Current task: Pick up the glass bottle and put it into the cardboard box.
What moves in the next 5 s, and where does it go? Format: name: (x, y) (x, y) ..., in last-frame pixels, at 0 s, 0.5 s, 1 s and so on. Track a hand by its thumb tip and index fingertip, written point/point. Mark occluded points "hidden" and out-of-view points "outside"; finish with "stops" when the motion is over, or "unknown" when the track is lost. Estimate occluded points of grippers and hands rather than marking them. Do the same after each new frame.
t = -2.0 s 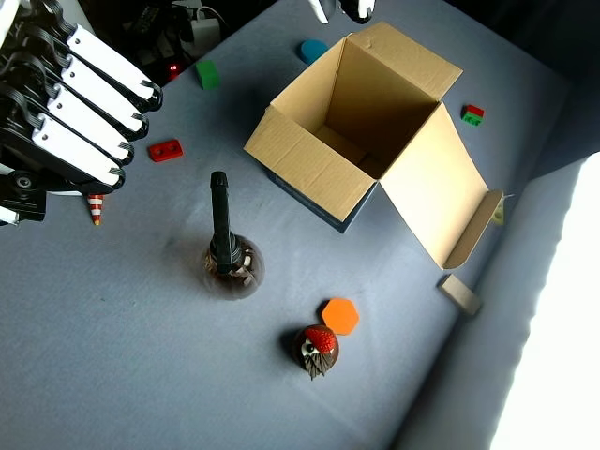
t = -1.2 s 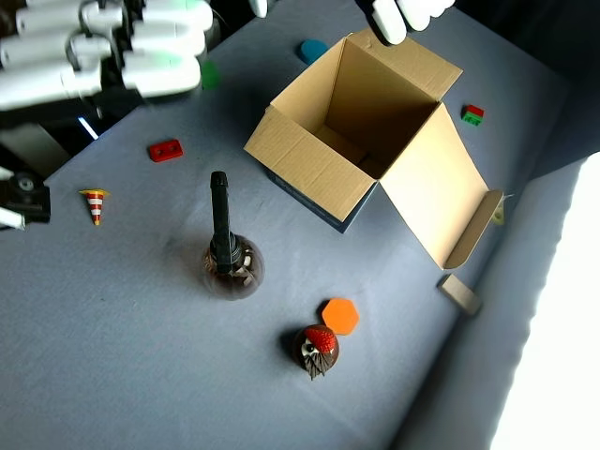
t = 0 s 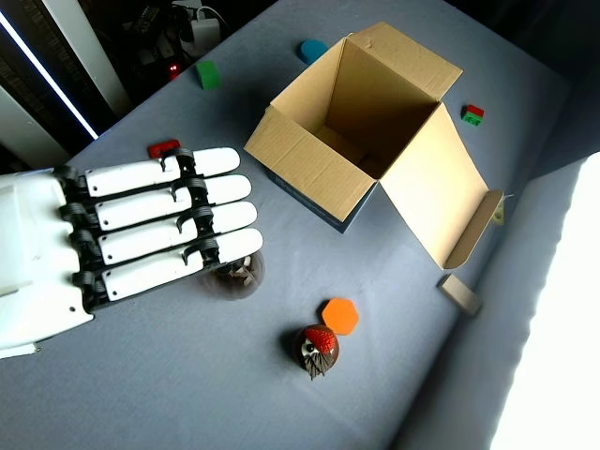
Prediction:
left robot hand: (122, 183)/(238, 158) (136, 173)/(255, 143) (164, 206)/(278, 178) (174, 223)/(286, 187) (184, 234)/(294, 196) (192, 238)/(300, 200) (197, 238)/(300, 199) (200, 238)/(299, 198) (202, 236)/(289, 202) (204, 234)/(272, 208) (203, 231)/(255, 213)
right robot hand: outside outside (145, 0)/(253, 11) (151, 1)/(255, 27) (139, 15)/(241, 49) (132, 30)/(234, 61) (138, 34)/(239, 60) (135, 40)/(235, 66) (135, 52)/(232, 78) (142, 67)/(235, 91) (149, 80)/(238, 102)

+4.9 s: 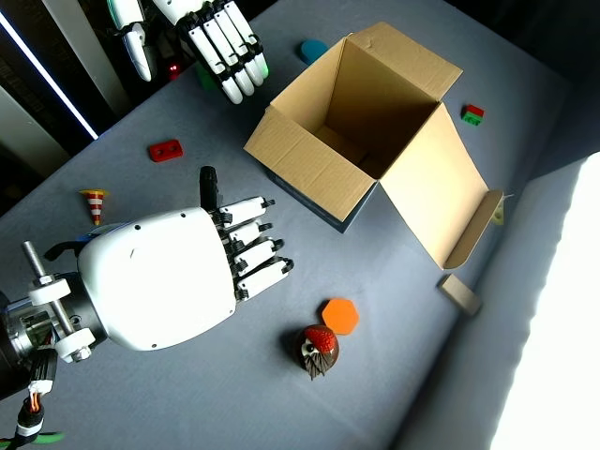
brown glass spray bottle: (225, 247) (213, 248) (201, 249) (211, 234) (225, 216) (244, 186) (271, 144) (305, 102) (339, 71) (360, 65) (365, 75)
left robot hand: (206, 233)/(258, 214) (191, 225)/(243, 209) (176, 217)/(228, 205) (181, 178)/(236, 158) (191, 131)/(250, 100) (210, 86)/(269, 49) (246, 47)/(301, 12) (285, 16)/(336, 0) (322, 2)/(370, 0) (344, 6)/(391, 0) (350, 18)/(398, 5)
right robot hand: (147, 79)/(237, 101) (155, 83)/(244, 104) (163, 88)/(250, 106) (165, 90)/(252, 108) (166, 91)/(253, 109) (167, 92)/(253, 110) stops

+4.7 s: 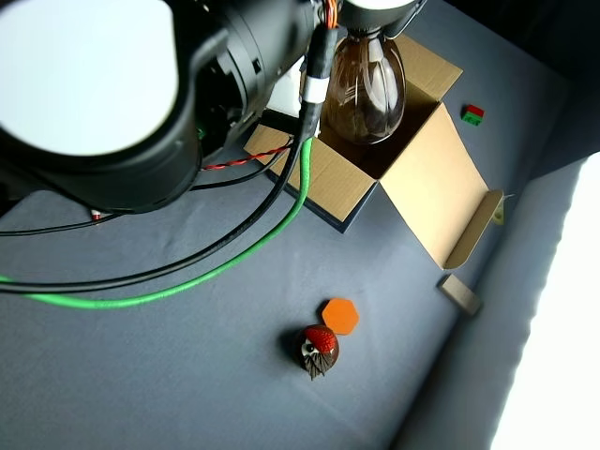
brown glass spray bottle: (366, 67) (365, 79) (365, 91) (365, 98) (362, 101) (356, 104) (351, 107) (346, 109) stops
left robot hand: (349, 9)/(396, 0) (350, 24)/(399, 9) (352, 39)/(402, 17) (354, 47)/(411, 24) (351, 48)/(414, 22) (344, 45)/(413, 15) (332, 42)/(404, 14) (319, 37)/(394, 14) (278, 37)/(368, 15) (212, 61)/(290, 44) (159, 80)/(211, 70)
right robot hand: (169, 94)/(255, 113) (169, 94)/(255, 113) (169, 94)/(255, 113) (169, 94)/(255, 113) (169, 94)/(255, 113) (169, 94)/(255, 113) (169, 93)/(255, 112) (169, 92)/(255, 111) (170, 81)/(245, 92) (173, 61)/(226, 61) (173, 45)/(214, 43)

